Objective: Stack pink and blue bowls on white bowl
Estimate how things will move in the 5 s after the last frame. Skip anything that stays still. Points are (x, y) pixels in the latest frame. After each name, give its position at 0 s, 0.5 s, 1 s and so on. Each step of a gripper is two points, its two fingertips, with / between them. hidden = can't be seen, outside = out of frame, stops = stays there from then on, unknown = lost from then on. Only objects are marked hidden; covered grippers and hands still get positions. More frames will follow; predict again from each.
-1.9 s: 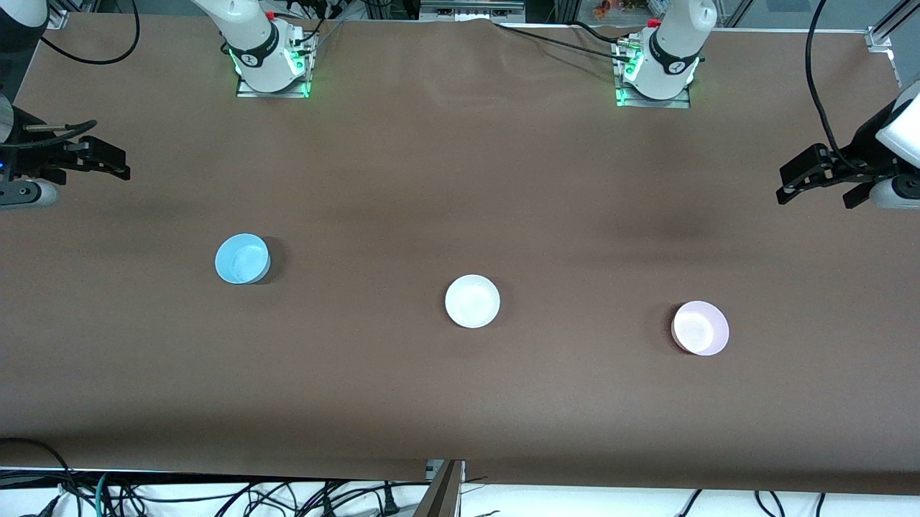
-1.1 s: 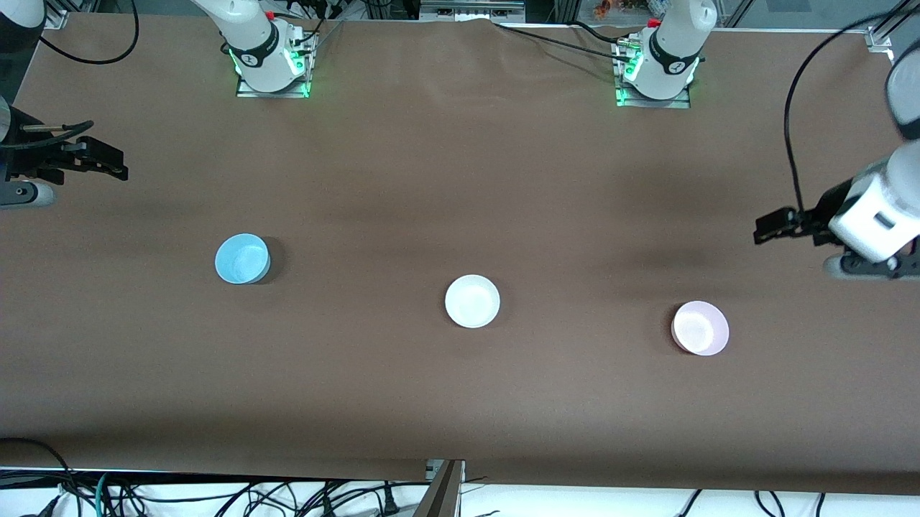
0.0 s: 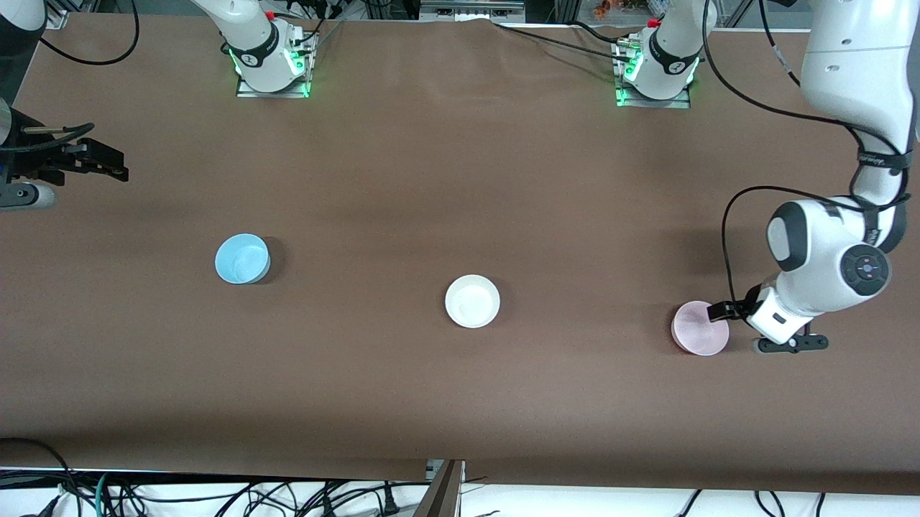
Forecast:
pink bowl: (700, 327) (700, 327) (699, 319) (698, 323) (655, 317) (595, 304) (536, 292) (492, 307) (474, 302) stops
robot's left gripper: (711, 318)/(751, 315) (706, 317)/(740, 314) (715, 317)/(726, 316) (722, 321)/(723, 320) (711, 310)/(712, 309) (633, 292)/(634, 291) (557, 276)/(558, 276) (507, 290)/(508, 290) (490, 284)/(491, 284) (485, 277)/(486, 276) (484, 278)/(485, 277)
robot's right gripper: (65, 180)/(123, 176) (66, 182)/(124, 178) (77, 199)/(132, 196) (101, 232)/(151, 230) (130, 262)/(174, 262) (159, 266)/(199, 267) (185, 268)/(220, 270) (193, 269)/(227, 270) (200, 267)/(228, 266) (210, 264)/(225, 264) (218, 265)/(219, 264)

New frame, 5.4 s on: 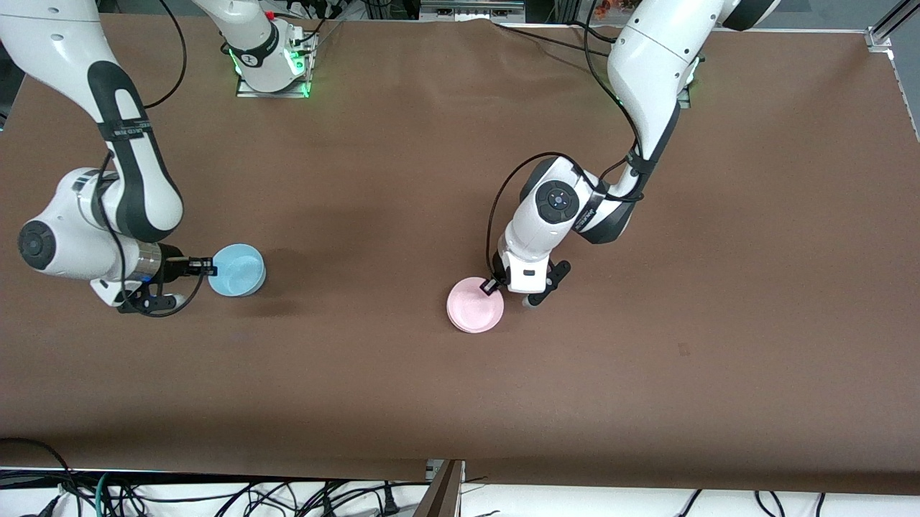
blue bowl: (237, 270) (265, 274) (309, 281) (388, 295) (438, 306) (466, 306) (472, 301) stops
robot's left gripper: (489, 287)/(490, 287) (487, 294)/(495, 285) (489, 304)/(507, 285) (562, 307)/(582, 283) (731, 307)/(758, 285) (762, 267)/(800, 257) (761, 221)/(802, 217) (755, 204)/(804, 200) (757, 204)/(808, 200) (763, 209)/(815, 204) (777, 223)/(830, 217)
robot's right gripper: (212, 271)/(213, 271) (223, 279)/(224, 279) (278, 280)/(279, 280) (365, 290)/(366, 291) (424, 304)/(425, 305) (445, 293)/(446, 294) (450, 289)/(451, 289) (452, 289)/(452, 289) (453, 288)/(454, 289) (443, 285)/(462, 295) (348, 290)/(389, 299)

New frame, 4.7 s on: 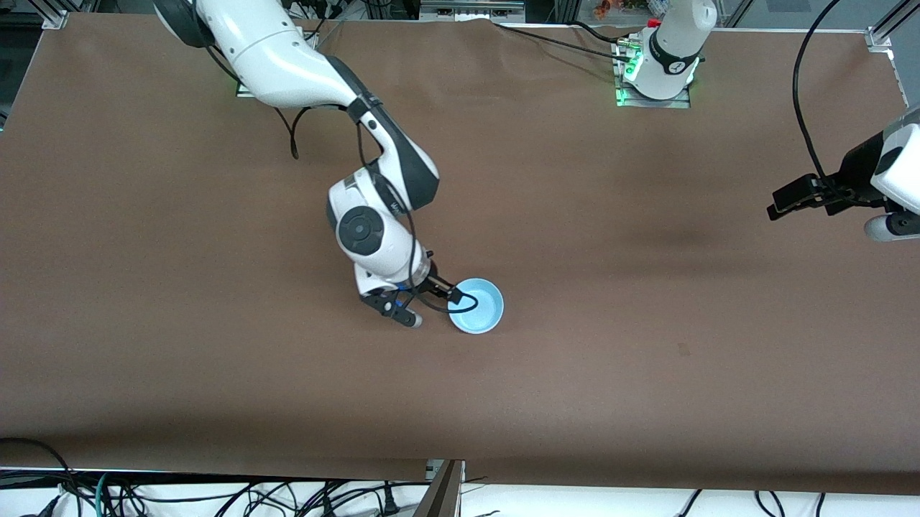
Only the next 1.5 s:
robot's left gripper: (770, 214)/(823, 209) (779, 224)/(832, 218) (778, 227)/(830, 221) (787, 227)/(839, 220)
robot's right gripper: (423, 283)/(452, 298) (271, 287)/(319, 286) (147, 255)/(206, 249) (64, 196)/(123, 194)

